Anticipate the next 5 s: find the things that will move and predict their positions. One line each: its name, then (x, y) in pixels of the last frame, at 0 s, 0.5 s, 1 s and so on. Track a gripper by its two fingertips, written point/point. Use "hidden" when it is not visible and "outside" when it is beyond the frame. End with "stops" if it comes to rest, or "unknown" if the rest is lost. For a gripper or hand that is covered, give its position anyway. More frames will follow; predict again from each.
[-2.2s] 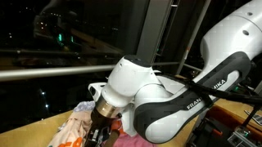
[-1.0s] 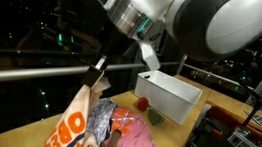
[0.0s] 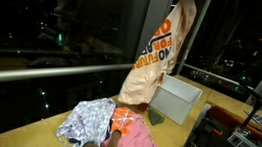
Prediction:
peach shirt with lettering: (158, 55) (188, 51) (183, 55) (172, 74) (169, 82) (167, 89) hidden hidden (167, 90) stops
gripper: outside outside (196, 6)/(196, 6) (180, 37)/(180, 37) (175, 46)/(172, 50) (156, 63)/(152, 71) (145, 88)/(141, 97) (139, 95)/(135, 105) (138, 94)/(135, 104) (141, 97)/(139, 107) (146, 100)/(146, 109)

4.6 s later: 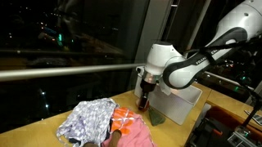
red plush radish with green leaves: (149, 111) (147, 111) (145, 111) (145, 104) (157, 73) (174, 65) (172, 87) hidden hidden hidden hidden
gripper: (142, 98)/(140, 108) (147, 101)/(146, 109) (145, 105)/(144, 108) (137, 96)/(137, 97) (151, 61)/(151, 62) (173, 55)/(173, 56) (177, 59)/(176, 66) (159, 65)/(156, 76) (129, 94)/(125, 109) (110, 110)/(102, 126) (99, 104)/(91, 119)

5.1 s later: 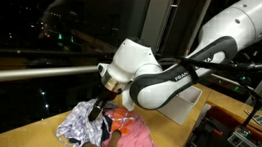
purple and white checkered garment: (84, 122) (83, 123) (82, 123) (80, 121) (80, 108) (101, 70) (134, 41) (166, 15) (181, 21) (189, 26) (187, 31)
dark navy garment: (96, 131) (96, 131) (96, 130) (96, 129) (100, 120) (116, 94) (147, 72) (177, 51) (192, 50) (199, 51) (197, 56)
pink shirt with orange print: (129, 132) (129, 132) (129, 132) (129, 131) (126, 129) (122, 126) (128, 126) (133, 127) stops
brown plush moose: (101, 145) (101, 145) (100, 145) (99, 145) (96, 143) (96, 133) (98, 138) (99, 143) stops
gripper: (99, 104)/(91, 118) (97, 113)/(89, 128) (93, 118)/(89, 126) (92, 117)/(89, 121) (92, 102)/(88, 107) (112, 63)/(110, 67) (145, 24)/(144, 26) (174, 10)/(173, 12) (193, 13)/(192, 15) (197, 31)/(196, 33) (193, 48)/(192, 51)

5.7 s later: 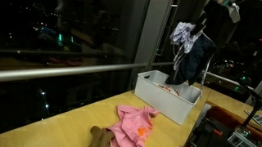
purple and white checkered garment: (184, 37) (174, 48) (164, 64) (158, 83) (158, 83) (158, 83) (158, 83) hidden hidden hidden hidden
dark navy garment: (194, 62) (184, 71) (176, 81) (171, 88) (171, 88) hidden hidden hidden hidden hidden hidden
pink shirt with orange print: (133, 127) (133, 127) (133, 127) (133, 127) (133, 127) (133, 127) (133, 127) (131, 127) (127, 123) (137, 106) (155, 82)
gripper: (191, 33)/(190, 35) (183, 28)/(182, 30) (180, 36)/(178, 40) (175, 37)/(173, 44) (151, 61)/(150, 70) (135, 89)/(134, 101) (127, 111)/(125, 125) (123, 122)/(122, 133) (121, 123)/(120, 125) (125, 90)/(125, 90) (146, 46)/(146, 46)

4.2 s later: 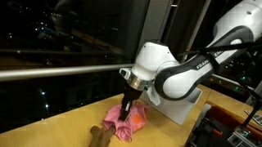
pink shirt with orange print: (126, 120) (144, 97) (163, 73) (180, 52) (177, 67) (174, 83) (173, 89) (173, 89) hidden hidden hidden
gripper: (120, 115)/(120, 116) (131, 70)/(131, 70) (159, 36)/(159, 36) (179, 43)/(179, 43) (182, 56)/(182, 56) (184, 52)/(182, 56) (172, 49)/(168, 59) (138, 71)/(134, 86) (110, 97)/(103, 115) (91, 122)/(81, 145) (91, 114)/(83, 138)

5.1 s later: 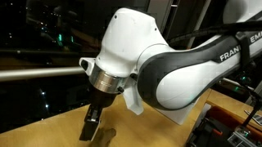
brown plush moose: (99, 143) (99, 143) (99, 143) (99, 143) (99, 143) (95, 140) (103, 120) (112, 97) (147, 59) (177, 48) (187, 60)
gripper: (92, 113)/(85, 137) (101, 115)/(97, 139) (109, 117)/(106, 140) (108, 117)/(106, 139) (107, 122)/(104, 142) (105, 128)/(104, 134) (107, 124)/(107, 125) (123, 83)/(123, 83) (154, 48)/(154, 49) (190, 39)/(189, 40) (195, 53)/(194, 54)

